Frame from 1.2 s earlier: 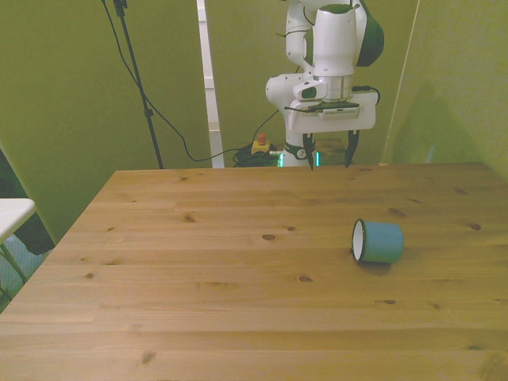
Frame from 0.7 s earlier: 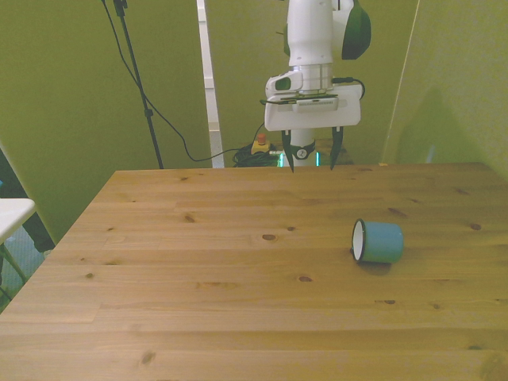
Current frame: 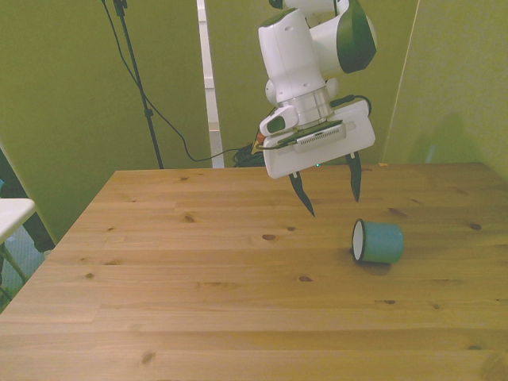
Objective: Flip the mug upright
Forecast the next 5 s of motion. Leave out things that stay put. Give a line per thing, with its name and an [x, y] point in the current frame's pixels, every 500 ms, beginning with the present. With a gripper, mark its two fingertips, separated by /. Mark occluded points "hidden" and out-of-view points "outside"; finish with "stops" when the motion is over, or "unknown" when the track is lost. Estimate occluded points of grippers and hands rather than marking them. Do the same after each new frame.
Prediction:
blue enamel mug: [378, 241] [378, 241] [379, 241] [383, 242] [383, 242] [385, 242] [388, 241] [376, 233] [348, 220] [334, 218] [329, 222]
gripper: [313, 211]/[353, 198] [340, 232]/[378, 215] [369, 243]/[404, 219] [387, 237]/[418, 210] [385, 241]/[414, 213] [387, 236]/[405, 217] [391, 229]/[397, 223] [390, 222]/[390, 222] [364, 207]/[364, 207] [348, 213]/[348, 213] [345, 218]/[345, 218]

